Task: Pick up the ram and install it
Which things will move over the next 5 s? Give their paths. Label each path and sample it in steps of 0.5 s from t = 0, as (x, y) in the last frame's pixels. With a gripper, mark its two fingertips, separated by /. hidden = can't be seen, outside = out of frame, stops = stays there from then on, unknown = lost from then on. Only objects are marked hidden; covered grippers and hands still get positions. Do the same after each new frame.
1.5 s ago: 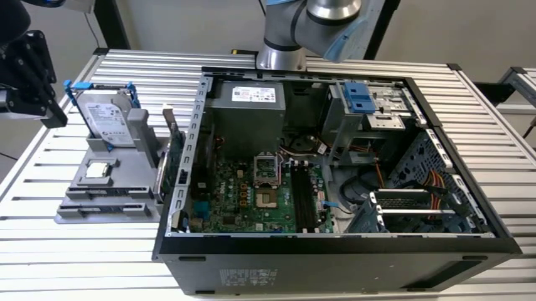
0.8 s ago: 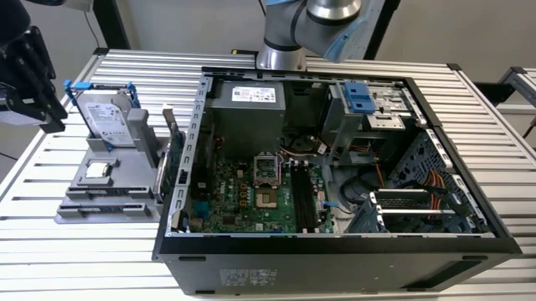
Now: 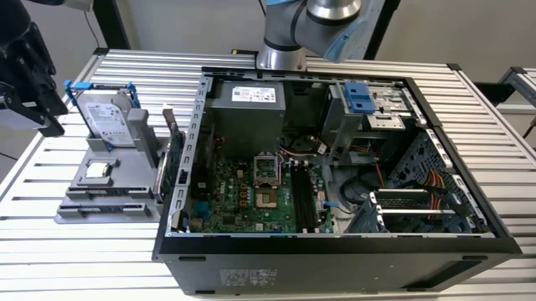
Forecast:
gripper: (57, 92)/(48, 142) (62, 92)/(46, 143) (65, 92)/(45, 143) (65, 92)/(45, 144) (67, 93)/(44, 144) (69, 94)/(44, 145) (71, 95)/(45, 147) (72, 97)/(46, 148) (73, 98)/(47, 149) stops

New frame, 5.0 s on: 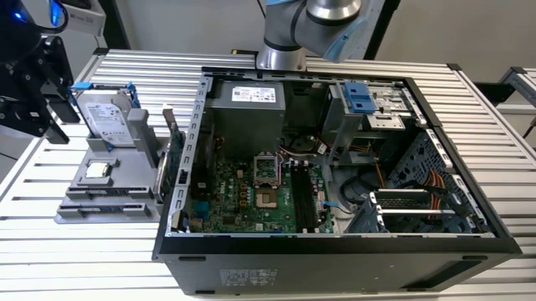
gripper: (75, 100)/(48, 151) (77, 103)/(50, 154) (78, 106)/(52, 156) (79, 108)/(53, 158) (80, 109)/(54, 160) (81, 111)/(56, 161) (82, 112)/(57, 162) (83, 114)/(58, 164) (84, 117)/(60, 166) (85, 118)/(61, 168) (87, 122)/(63, 172)

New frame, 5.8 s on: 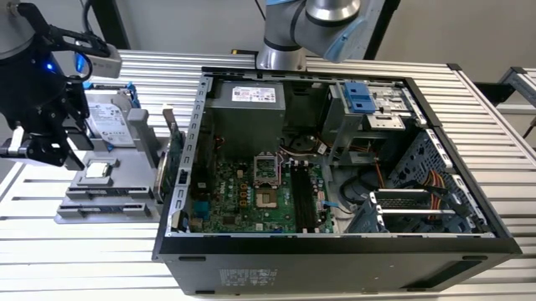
gripper: (89, 130)/(66, 178) (90, 132)/(66, 180) (91, 136)/(67, 184) (91, 139)/(68, 187) (92, 141)/(69, 189) (93, 144)/(71, 191) (95, 146)/(73, 194) (96, 149)/(74, 196) stops

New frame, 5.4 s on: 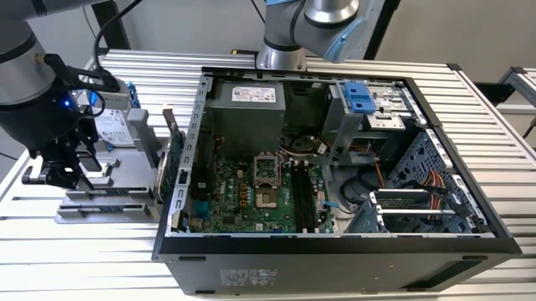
gripper: (97, 153)/(77, 199) (97, 155)/(77, 202) (97, 157)/(78, 204) (98, 160)/(80, 207) (99, 162)/(81, 209) (99, 164)/(82, 210) (99, 166)/(83, 213) (100, 169)/(84, 215) (100, 171)/(85, 217) (100, 173)/(85, 219) (100, 176)/(85, 221)

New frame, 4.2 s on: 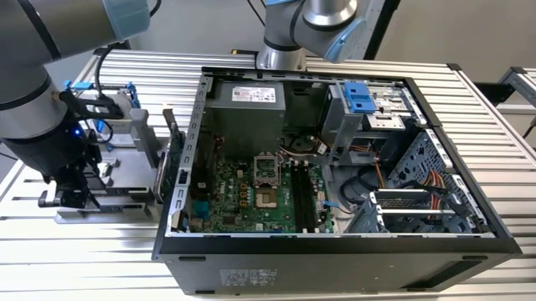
gripper: (100, 172)/(84, 218) (100, 174)/(85, 220) (100, 176)/(86, 222) (101, 178)/(87, 223) (101, 180)/(88, 225) (102, 182)/(89, 226) (103, 183)/(90, 227) (103, 184)/(90, 228) (103, 184)/(91, 228) (100, 208)/(100, 208) (100, 208)/(100, 208)

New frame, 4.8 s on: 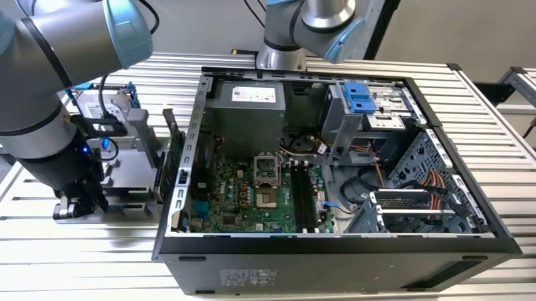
black RAM stick: (103, 209) (103, 209) (103, 208) (103, 208) (103, 208) (101, 207) (99, 205) (97, 203) (95, 201) stops

